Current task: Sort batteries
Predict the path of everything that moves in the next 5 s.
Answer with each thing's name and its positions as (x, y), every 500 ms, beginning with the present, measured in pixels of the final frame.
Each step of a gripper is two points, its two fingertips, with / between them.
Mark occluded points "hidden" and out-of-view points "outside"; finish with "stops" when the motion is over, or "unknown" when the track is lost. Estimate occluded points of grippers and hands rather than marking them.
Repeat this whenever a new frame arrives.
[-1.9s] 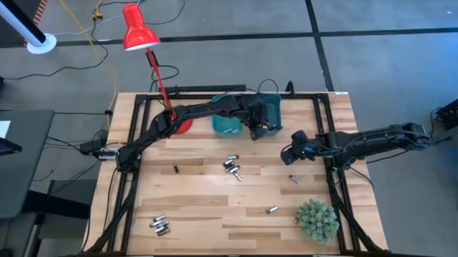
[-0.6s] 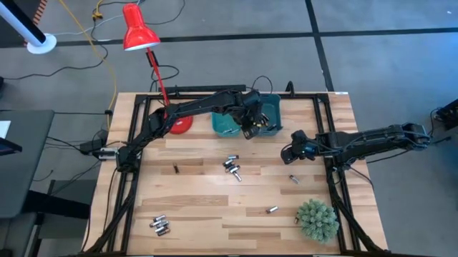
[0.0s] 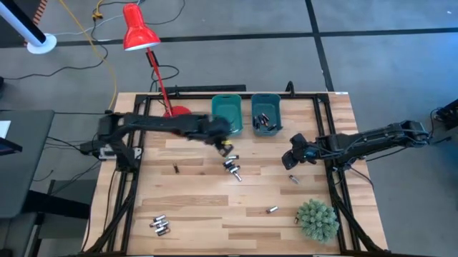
robot's left gripper: (222, 137)/(225, 140) (194, 161)/(198, 163) (177, 165)/(182, 166) (173, 169)/(178, 168) (176, 168)/(177, 168) (214, 147)/(215, 148) (245, 115)/(246, 116) (262, 118)/(263, 119) (259, 122)/(260, 123) stops

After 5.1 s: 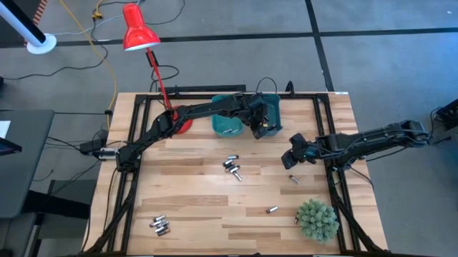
robot's left gripper: (260, 124)/(261, 126) (259, 123)/(261, 127) (255, 121)/(257, 126) (249, 132)/(252, 137) (245, 152)/(247, 158) (224, 163)/(227, 168) (197, 165)/(199, 169) (185, 165)/(185, 169) stops
robot's right gripper: (282, 158)/(286, 156) (282, 158)/(286, 156) (288, 164)/(291, 161) (297, 180)/(300, 177) (296, 181)/(299, 177) (291, 180)/(293, 178) (287, 171)/(288, 171) (256, 137)/(256, 137) (230, 120)/(230, 120) (231, 124)/(231, 123) (229, 124)/(231, 121)

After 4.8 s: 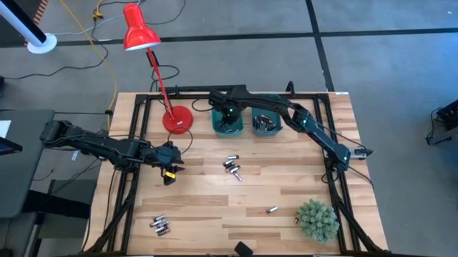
robot's left gripper: (185, 163)/(185, 168) (185, 161)/(186, 166) (185, 161)/(186, 166) (179, 162)/(181, 167) (179, 181)/(180, 186) (164, 202)/(167, 207) (161, 212)/(163, 217) (161, 214)/(164, 219) (160, 229)/(163, 233) (165, 242)/(166, 244) (164, 240)/(165, 241)
robot's right gripper: (229, 124)/(231, 122) (229, 124)/(232, 121) (228, 117)/(231, 114) (239, 126)/(242, 122) (265, 164)/(268, 160) (274, 184)/(278, 180) (270, 188)/(273, 184) stops

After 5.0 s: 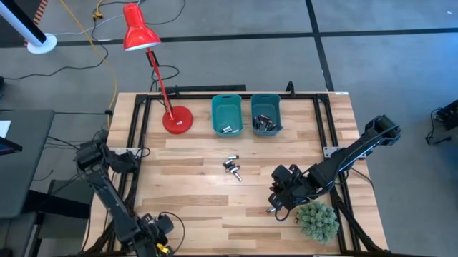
silver battery: hidden (159, 218) (159, 218) (159, 217) (159, 216) (156, 210) (153, 201) (150, 193) (147, 183) (144, 175) (144, 173)
silver battery: hidden hidden hidden hidden hidden hidden hidden (150, 202) (145, 196) stops
silver battery: hidden hidden hidden hidden hidden hidden hidden (149, 208) (145, 204) (143, 201) (142, 201)
robot's left gripper: (164, 240)/(165, 241) (169, 234)/(171, 239) (166, 233)/(167, 238) (166, 232)/(166, 237) (168, 231)/(169, 236) (161, 224)/(162, 226) (172, 208)/(173, 210) (205, 161)/(206, 162) (224, 122)/(224, 124) (257, 110)/(257, 112) (269, 116)/(269, 117)
robot's right gripper: (270, 189)/(273, 185) (270, 189)/(273, 185) (269, 189)/(272, 185) (269, 188)/(272, 184) (269, 188)/(272, 184) (269, 188)/(272, 184) (269, 187)/(272, 183) (266, 187)/(269, 183) (264, 180)/(268, 177) (264, 168)/(268, 166) (265, 170)/(269, 169)

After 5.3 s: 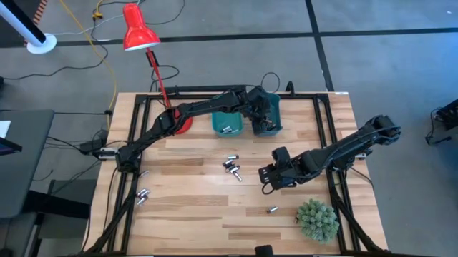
robot's left gripper: (266, 118)/(267, 121) (264, 119)/(265, 122) (258, 119)/(260, 124) (241, 109)/(243, 115) (199, 136)/(203, 141) (154, 162)/(157, 167) (150, 167)/(153, 172) (142, 172)/(145, 177) (146, 177)/(147, 179) (177, 170)/(177, 172) (220, 119)/(220, 120)

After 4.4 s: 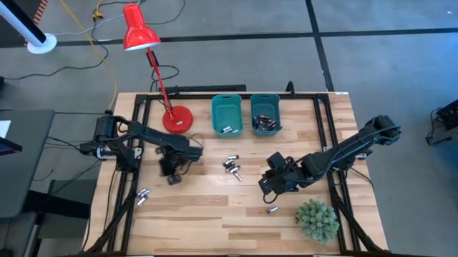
robot's left gripper: (165, 173)/(165, 175) (211, 133)/(212, 135) (233, 107)/(233, 108) (229, 115)/(230, 116) (230, 117)/(231, 120) (230, 117)/(231, 120) (229, 118)/(230, 121) (228, 117)/(230, 122) (225, 108)/(229, 112) (208, 116)/(211, 121) (188, 149)/(191, 154)
robot's right gripper: (262, 176)/(266, 173) (262, 172)/(265, 169) (261, 164)/(265, 162) (261, 161)/(265, 159) (260, 160)/(264, 158) (259, 160)/(264, 159) (259, 160)/(264, 159) (260, 163)/(264, 160) (263, 167)/(267, 164) stops

